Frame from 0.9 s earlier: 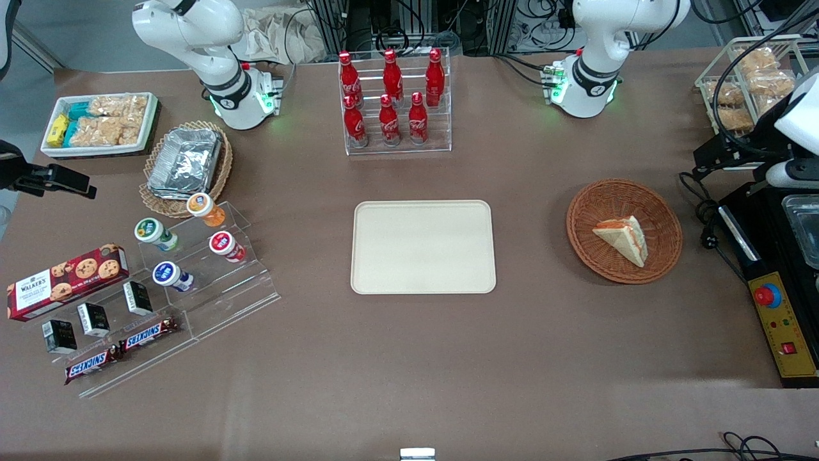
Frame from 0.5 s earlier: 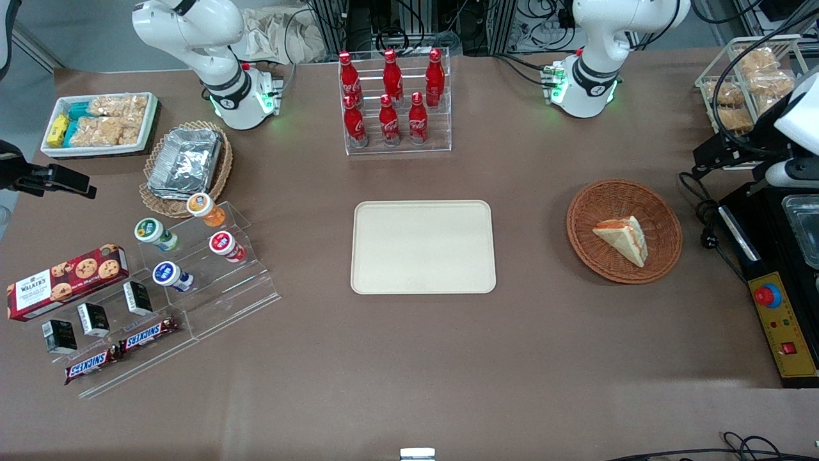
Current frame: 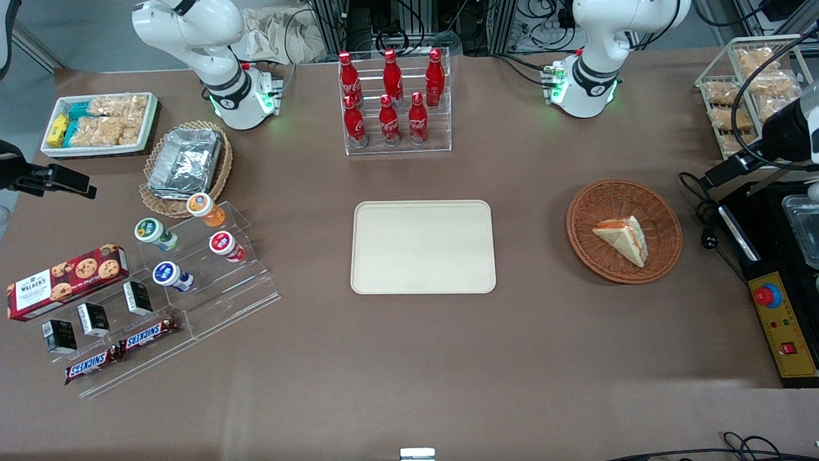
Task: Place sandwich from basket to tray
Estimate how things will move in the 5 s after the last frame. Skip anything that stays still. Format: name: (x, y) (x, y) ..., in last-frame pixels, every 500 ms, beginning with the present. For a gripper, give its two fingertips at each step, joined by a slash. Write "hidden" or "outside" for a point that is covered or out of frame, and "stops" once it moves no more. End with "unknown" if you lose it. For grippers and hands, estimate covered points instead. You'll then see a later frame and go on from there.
triangular sandwich: (623, 239) (623, 239) (623, 239) (623, 239) (623, 239) (623, 239) (623, 237) (622, 234) (640, 216) (657, 192) (590, 195)
gripper: (706, 185)/(746, 163) (699, 207)/(721, 175) (665, 220)/(677, 188) (644, 229)/(655, 200) (629, 237)/(642, 209) (623, 241)/(636, 213) (619, 241)/(627, 223) (618, 235)/(625, 225) (643, 209)/(650, 202) (655, 178)/(667, 174) (581, 173)/(594, 172)

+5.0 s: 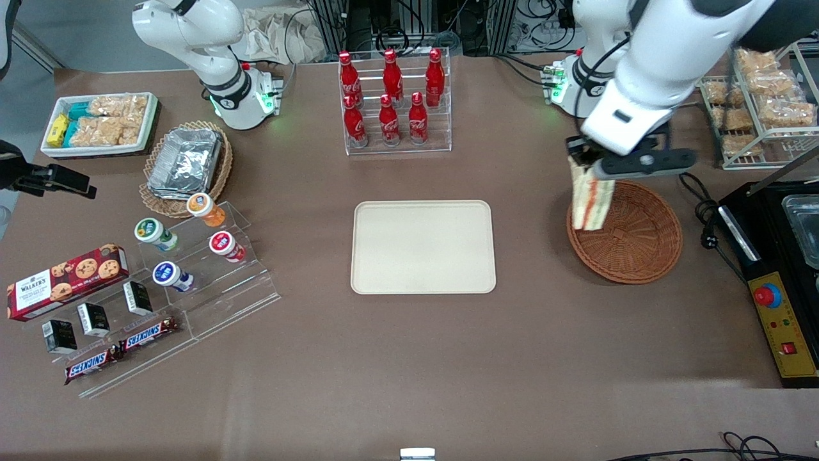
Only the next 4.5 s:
triangular sandwich: (591, 195) (512, 233) (476, 251) (466, 257) stops
gripper: (583, 173)/(596, 172) (505, 207)/(516, 206) (469, 233)/(478, 233) (462, 242)/(471, 241) (464, 246)/(472, 245) (455, 247)/(482, 244) (451, 248)/(485, 244) (451, 249)/(489, 242) (490, 211)/(535, 196) (590, 171)/(643, 159)

